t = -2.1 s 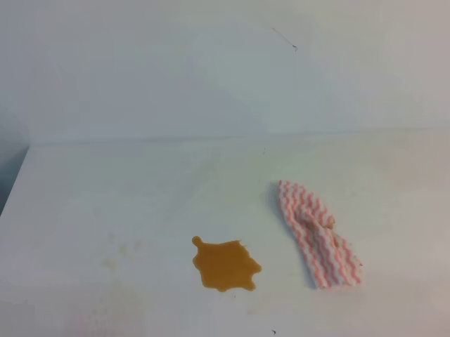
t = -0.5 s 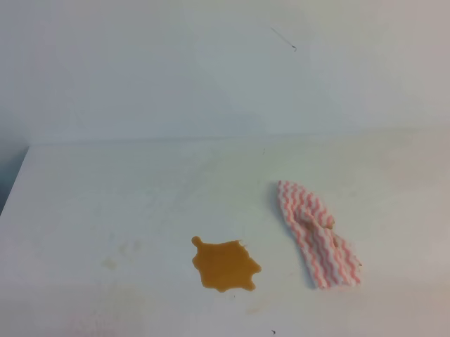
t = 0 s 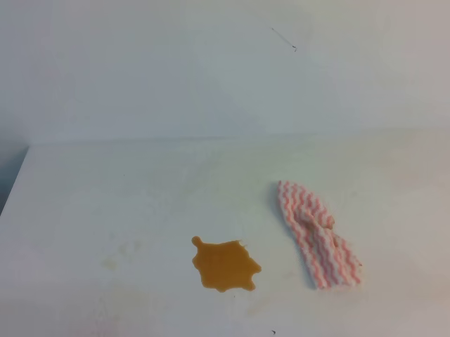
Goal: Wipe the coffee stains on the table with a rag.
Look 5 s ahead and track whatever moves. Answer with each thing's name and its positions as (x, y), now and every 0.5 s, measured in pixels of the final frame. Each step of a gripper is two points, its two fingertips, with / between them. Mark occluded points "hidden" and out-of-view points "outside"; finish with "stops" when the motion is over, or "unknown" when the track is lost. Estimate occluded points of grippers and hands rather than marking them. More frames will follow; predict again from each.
pink and white striped rag: (319, 236) (319, 236) (319, 236) (319, 236) (319, 236) (319, 236) (319, 236) (293, 225) (249, 207) (220, 221) (201, 256)
robot's right gripper: outside outside outside outside outside (399, 212)/(421, 185) (324, 236)/(335, 204) (311, 257)/(322, 237) (279, 215)/(279, 214) (185, 215)/(186, 215) (197, 255)/(197, 255)

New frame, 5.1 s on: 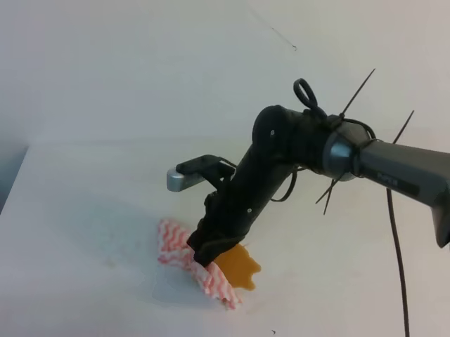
pink and white striped rag: (197, 263) (215, 251) (222, 250) (227, 251) (238, 253) (219, 279) (233, 274) (283, 229) (319, 191) (302, 215) (295, 224)
robot's right gripper: (201, 257)/(202, 256) (237, 253)/(238, 252) (238, 249)/(247, 241) (192, 240)/(222, 210) (208, 257)/(223, 237) (187, 262)/(189, 260) (206, 273)/(208, 271) (287, 208)/(289, 207) (317, 173)/(322, 170) (309, 161)/(326, 151) (363, 90)/(365, 89)

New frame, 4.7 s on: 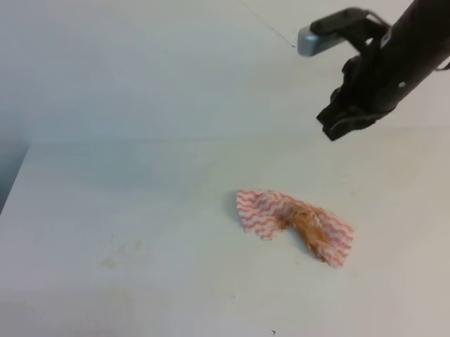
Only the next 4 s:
robot's right gripper: (323, 129)/(333, 124) (398, 90)/(400, 89) outside outside outside outside outside outside outside

